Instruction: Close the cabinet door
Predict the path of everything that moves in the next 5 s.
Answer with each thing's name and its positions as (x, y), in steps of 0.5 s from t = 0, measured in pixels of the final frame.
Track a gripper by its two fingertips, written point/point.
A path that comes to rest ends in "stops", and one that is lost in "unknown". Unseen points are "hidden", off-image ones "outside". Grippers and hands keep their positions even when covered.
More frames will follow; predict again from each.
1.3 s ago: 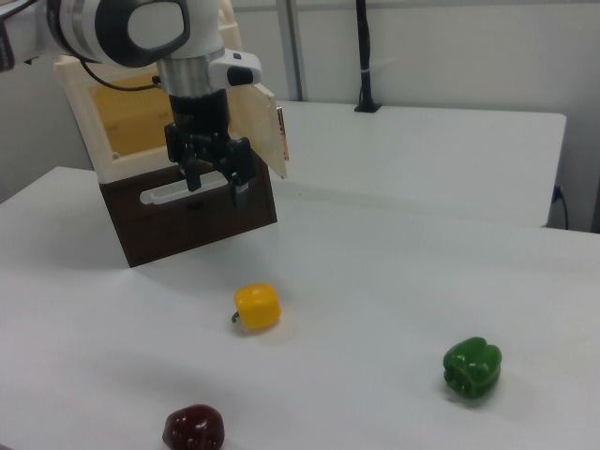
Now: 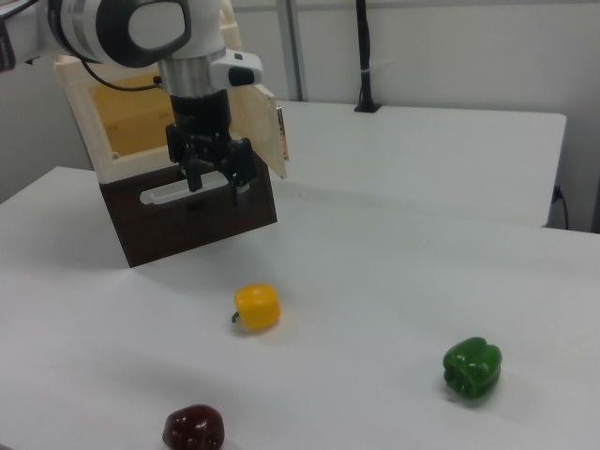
cream cabinet door with copper handle: (257, 118) (257, 118) (257, 118) (257, 118) (257, 118) (257, 118) (257, 118) (257, 118) (251, 120) (244, 123) (228, 123)
gripper: (240, 205)/(199, 191) (239, 205)/(200, 192) (225, 210)/(211, 205) (218, 207)/(218, 207) (240, 197)/(239, 197) (281, 193)/(280, 193) (330, 181)/(330, 181) (355, 143)/(354, 144) (340, 130)/(339, 131) (320, 137)/(320, 137) (270, 135)/(269, 135)

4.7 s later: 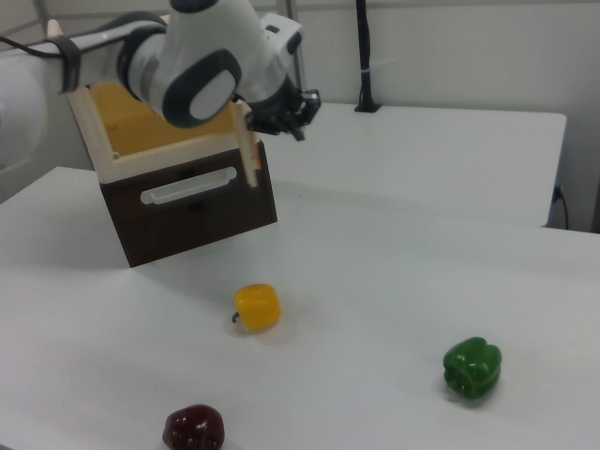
cream cabinet door with copper handle: (241, 124) (215, 122) (189, 120) (179, 117) (174, 114) (171, 112) (169, 111) stops
gripper: (303, 136)/(302, 136) (251, 140)/(250, 140) (210, 141)/(205, 143) (183, 138)/(175, 141) (168, 138)/(162, 140) (151, 134)/(147, 135) (144, 128)/(139, 129) (140, 119)/(135, 120) (138, 117)/(132, 118) (144, 138)/(138, 139) (165, 169)/(163, 169)

